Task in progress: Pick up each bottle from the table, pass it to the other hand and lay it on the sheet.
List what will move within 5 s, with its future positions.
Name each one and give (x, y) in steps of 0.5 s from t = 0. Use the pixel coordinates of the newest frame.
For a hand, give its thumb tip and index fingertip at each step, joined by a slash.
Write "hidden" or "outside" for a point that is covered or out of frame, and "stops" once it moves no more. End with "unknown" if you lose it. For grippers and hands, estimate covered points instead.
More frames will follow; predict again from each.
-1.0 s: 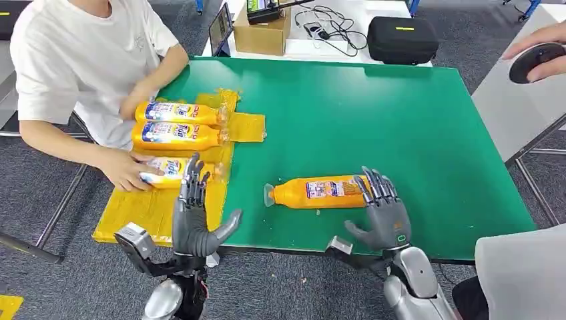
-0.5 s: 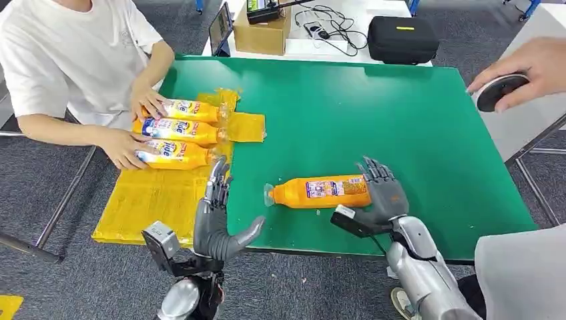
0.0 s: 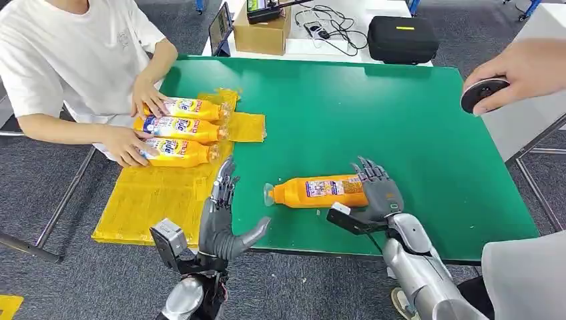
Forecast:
orange detergent bottle: (320, 192) (320, 192) (320, 184) (319, 174) (318, 165) (323, 161) (283, 181) (254, 208) (244, 218) (243, 215) (235, 208)
left robot hand: (269, 218)/(232, 157) (276, 218)/(242, 157) (279, 223)/(248, 163) (281, 230)/(253, 172) (283, 237)/(257, 180) (286, 242)/(262, 183) (282, 246)/(256, 186) (272, 233)/(240, 176) (268, 224)/(235, 174) (267, 220)/(238, 179) (256, 206)/(231, 179)
right robot hand: (338, 209)/(354, 164) (330, 205)/(341, 166) (329, 203)/(340, 166) (328, 201)/(342, 165) (328, 199)/(344, 164) (330, 198)/(347, 162) (295, 220)/(308, 179) (269, 244)/(276, 198) (260, 252)/(261, 201) (259, 251)/(255, 193) (275, 240)/(269, 183)
seated person's left-side hand: (152, 135)/(159, 155) (151, 135)/(157, 157) (152, 135)/(157, 157) (152, 135)/(157, 157) (153, 135)/(157, 157) (152, 135)/(157, 157) (153, 135)/(157, 157) (154, 134)/(156, 157) (164, 120)/(166, 140) (181, 96)/(183, 113) (193, 78)/(197, 91)
seated person's right-side hand: (170, 99)/(168, 114) (134, 112)/(126, 123) (126, 86)/(121, 94) (126, 51)/(126, 57) (126, 16)/(130, 19) (134, 33)/(139, 36) (140, 93)/(136, 100) (143, 107)/(136, 117) (145, 103)/(138, 113) (149, 94)/(140, 104) (152, 88)/(141, 96)

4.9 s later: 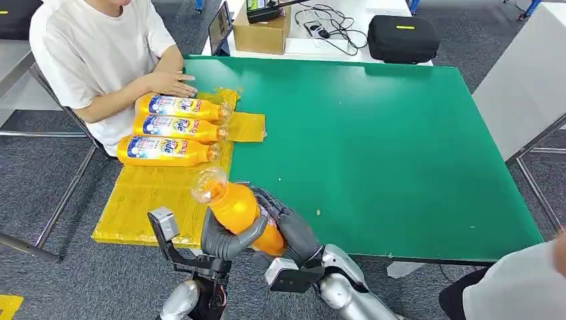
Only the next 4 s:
orange detergent bottle: (241, 213) (208, 187) (168, 166) (164, 171) (164, 185) (170, 183) (168, 180) (167, 177) (166, 175)
white bottle: hidden (426, 158) (403, 180) (422, 181) (435, 185) (444, 175) hidden hidden hidden
left robot hand: (266, 217)/(241, 183) (217, 161)/(191, 164) (205, 175)/(191, 142) (199, 179)/(187, 147) (198, 189)/(185, 162) (209, 186)/(195, 160) (230, 186)/(211, 155) (252, 187)/(227, 149) (269, 187)/(240, 145)
right robot hand: (257, 250)/(250, 187) (343, 197)/(346, 171) (347, 207)/(351, 180) (347, 207)/(351, 180) (343, 206)/(347, 180) (334, 207)/(337, 181) (335, 209)/(338, 183) (336, 211)/(339, 186) (337, 213)/(340, 187)
seated person's left-side hand: (194, 78)/(197, 91) (192, 80)/(195, 91) (193, 81)/(196, 91) (193, 81)/(197, 91) (194, 82)/(198, 91) (190, 89)/(194, 99) (168, 116)/(171, 130) (145, 143)/(147, 161) (127, 164)/(128, 186)
seated person's right-side hand: (152, 88)/(141, 96) outside outside outside outside outside outside outside (145, 106)/(138, 117)
helper's hand with red bracelet: outside (419, 116)/(392, 126) (389, 148)/(365, 161) (406, 150)/(381, 165) (420, 153)/(392, 170) (438, 141)/(402, 160) outside outside outside

